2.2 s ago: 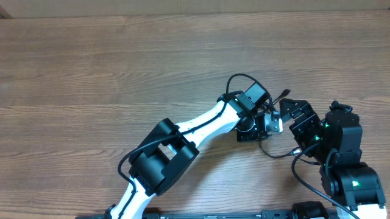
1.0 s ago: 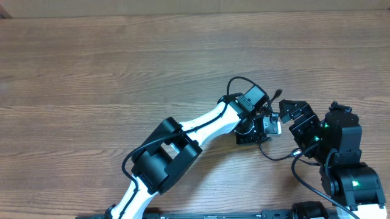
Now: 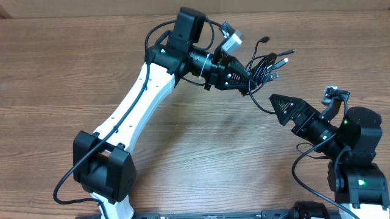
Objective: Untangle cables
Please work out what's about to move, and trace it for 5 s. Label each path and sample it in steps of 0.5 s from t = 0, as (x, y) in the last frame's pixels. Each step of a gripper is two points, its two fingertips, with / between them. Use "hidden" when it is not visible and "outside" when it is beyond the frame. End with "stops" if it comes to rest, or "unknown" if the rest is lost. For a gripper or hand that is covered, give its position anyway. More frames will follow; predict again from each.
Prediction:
tangled black cable bundle: (263, 71) (275, 72) (287, 77) (292, 86) (289, 116) (285, 105) (285, 101) (285, 104) (285, 104) (287, 101) (291, 98)
robot's left gripper: (256, 84)/(256, 84) (270, 81)/(270, 81) (284, 89)/(284, 89) (277, 84)/(277, 84) (256, 63)/(254, 66) (261, 82)/(260, 84) (264, 118)/(266, 128) (259, 105)/(261, 128) (260, 94)/(262, 122) (261, 106)/(262, 116) (262, 112)/(262, 112)
robot's right gripper: (272, 98)/(288, 108) (263, 81)/(276, 87) (269, 84)/(283, 99) (280, 93)/(280, 93) (289, 109)/(289, 109) (293, 102)/(293, 102) (289, 96)/(289, 96) (281, 100)/(281, 100) (278, 98)/(278, 98) stops

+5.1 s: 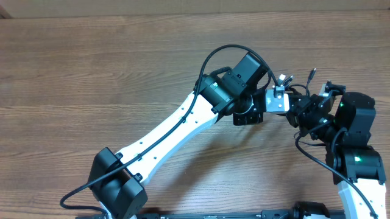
tangled black cable bundle: (291, 97) (262, 113) (261, 99) (275, 97) (283, 102) (285, 104) (267, 102) (261, 99) (269, 95) (276, 91) (279, 91)
robot's left gripper: (262, 112)/(262, 113) (261, 104)/(261, 104) (252, 84)/(252, 84) (276, 88)/(276, 88) (288, 99)/(288, 99) (291, 99)/(291, 99) (243, 75)/(244, 75) (220, 77)/(231, 82) (228, 75)/(243, 92) (234, 73)/(247, 102) (256, 83)/(268, 118)
robot's right gripper: (277, 98)/(277, 98) (279, 91)/(288, 112) (278, 93)/(294, 106) (267, 103)/(284, 102) (271, 100)/(283, 97) (274, 102)/(274, 102) (264, 111)/(264, 111) (262, 111)/(262, 111) (269, 102)/(269, 102) (276, 91)/(276, 91) (275, 89)/(275, 89)

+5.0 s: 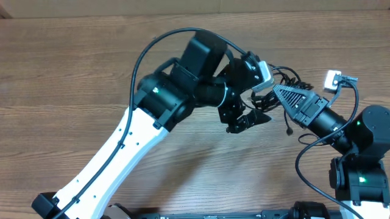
tangled black cable bundle: (279, 91) (278, 91) (277, 91) (274, 87) (274, 86) (273, 87) (263, 90) (249, 90) (234, 85) (249, 84) (272, 83)
robot's left gripper: (256, 82)/(268, 118) (263, 86)/(269, 103) (266, 91)/(269, 99) (269, 92)/(269, 93) (267, 86)/(267, 86) (272, 92)/(272, 92) (250, 84)/(250, 84) (215, 78)/(215, 78) (222, 75)/(222, 75) (258, 64)/(258, 64) (280, 77)/(280, 77)
robot's right gripper: (275, 89)/(275, 89) (274, 89)/(274, 89) (272, 88)/(272, 89) (270, 89)/(272, 92) (269, 91)/(271, 91) (274, 86)/(274, 86) (269, 91)/(269, 91) (275, 89)/(275, 89) (301, 85)/(302, 84) (298, 82)/(296, 86) (297, 83)/(295, 87)

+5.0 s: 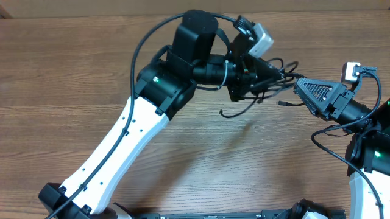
tangled black cable bundle: (272, 83) (286, 91) (291, 91) (288, 97) (286, 96) (285, 95) (285, 93) (285, 92) (285, 92) (281, 88) (265, 80)
robot's left gripper: (280, 77)/(280, 77) (293, 87)/(294, 89) (275, 90)/(286, 127) (281, 86)/(291, 114) (286, 99)/(287, 102) (281, 91)/(281, 91) (288, 94)/(288, 94) (288, 95)/(288, 95) (286, 92)/(286, 92) (283, 84)/(283, 84) (259, 67)/(259, 68)
robot's right gripper: (297, 83)/(295, 87) (296, 85)/(296, 85) (295, 86)/(295, 86) (293, 91)/(293, 91) (293, 90)/(293, 90) (293, 91)/(290, 94) (293, 91)/(290, 94) (294, 91)/(289, 94) (292, 92)/(291, 92) (293, 91)/(292, 91) (295, 88)/(291, 91)

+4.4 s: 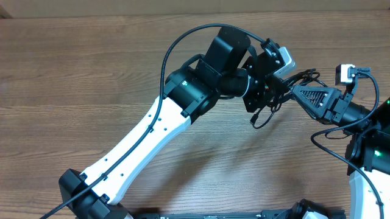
tangled black cable bundle: (285, 90) (269, 82) (259, 75) (263, 69) (278, 78) (284, 83) (272, 83) (219, 70) (213, 65) (247, 74) (280, 82)
robot's left gripper: (286, 88)/(287, 88) (261, 69)/(261, 69) (258, 63)/(258, 63) (260, 52)/(260, 52) (286, 73)/(286, 73) (294, 79)/(294, 79) (249, 57)/(249, 57) (197, 46)/(197, 46) (191, 45)/(191, 45) (256, 55)/(256, 55) (285, 66)/(285, 66)
robot's right gripper: (292, 91)/(292, 92) (293, 90)/(292, 91) (297, 85)/(291, 92) (291, 95)/(283, 103) (290, 88)/(290, 90) (291, 87)/(291, 87) (288, 97)/(288, 97) (291, 97)/(291, 97) (292, 96)/(289, 89) (293, 87)/(289, 84) (293, 81)/(291, 80)

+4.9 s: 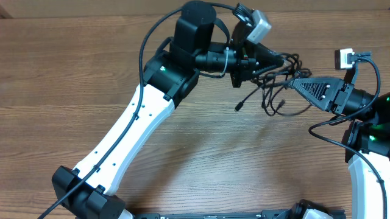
tangled black cable bundle: (279, 82) (284, 85) (289, 89) (294, 88) (299, 81) (296, 87) (294, 86) (294, 87) (295, 88) (295, 90) (293, 93)
robot's left gripper: (282, 63)/(282, 63) (290, 71)/(290, 71) (273, 49)/(292, 76) (283, 69)/(299, 104) (284, 78)/(287, 83) (290, 82)/(290, 82) (287, 79)/(287, 79) (289, 83)/(289, 83) (286, 77)/(293, 93) (286, 71)/(293, 90) (281, 69)/(285, 85)
robot's right gripper: (293, 83)/(290, 82) (295, 74)/(295, 74) (294, 74)/(294, 74) (294, 74)/(294, 74) (296, 73)/(296, 73) (297, 73)/(293, 76) (297, 71)/(295, 73) (298, 70)/(296, 71) (296, 72)/(296, 72) (293, 81)/(293, 81) (293, 83)/(293, 83)

